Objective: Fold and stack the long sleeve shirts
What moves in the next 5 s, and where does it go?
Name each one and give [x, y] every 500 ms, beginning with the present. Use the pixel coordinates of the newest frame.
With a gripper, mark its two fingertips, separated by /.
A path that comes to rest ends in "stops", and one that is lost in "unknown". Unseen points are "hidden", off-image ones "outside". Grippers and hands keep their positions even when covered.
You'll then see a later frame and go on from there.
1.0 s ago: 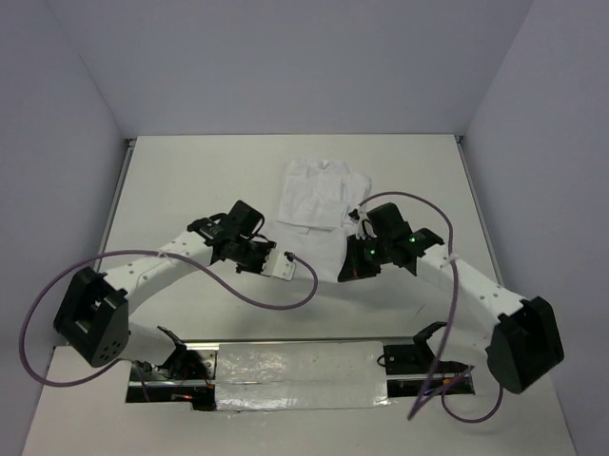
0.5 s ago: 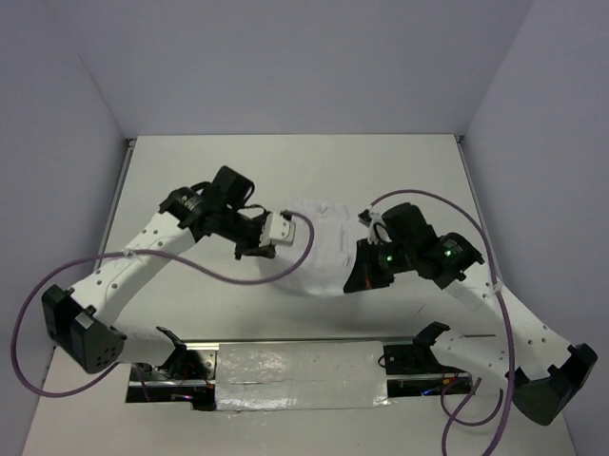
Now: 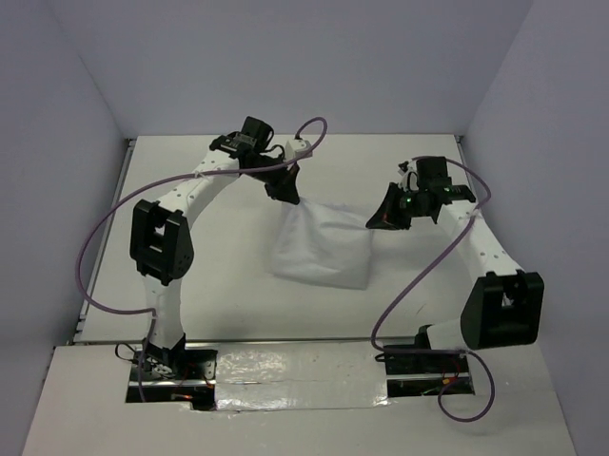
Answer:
white long sleeve shirt: [324, 243] [325, 233] [325, 228] [325, 226] [326, 226] [326, 225] [326, 225] [325, 224] [250, 210] [211, 199] [205, 196]
robot's left gripper: [299, 202]/[299, 202] [299, 193]/[299, 193] [285, 179]/[295, 184] [282, 164]/[289, 168] [288, 195]/[294, 198] [276, 175]/[289, 179] [274, 207]/[292, 211] [284, 222]/[284, 222] [220, 206]/[220, 206] [160, 192]/[168, 193] [150, 173]/[170, 176]
robot's right gripper: [368, 225]/[368, 225] [365, 208]/[365, 208] [363, 184]/[371, 189] [366, 184]/[366, 184] [360, 210]/[360, 210] [363, 192]/[372, 196] [373, 201]/[385, 205] [377, 207]/[389, 211] [381, 207]/[393, 210] [382, 207]/[394, 209] [378, 206]/[400, 210]

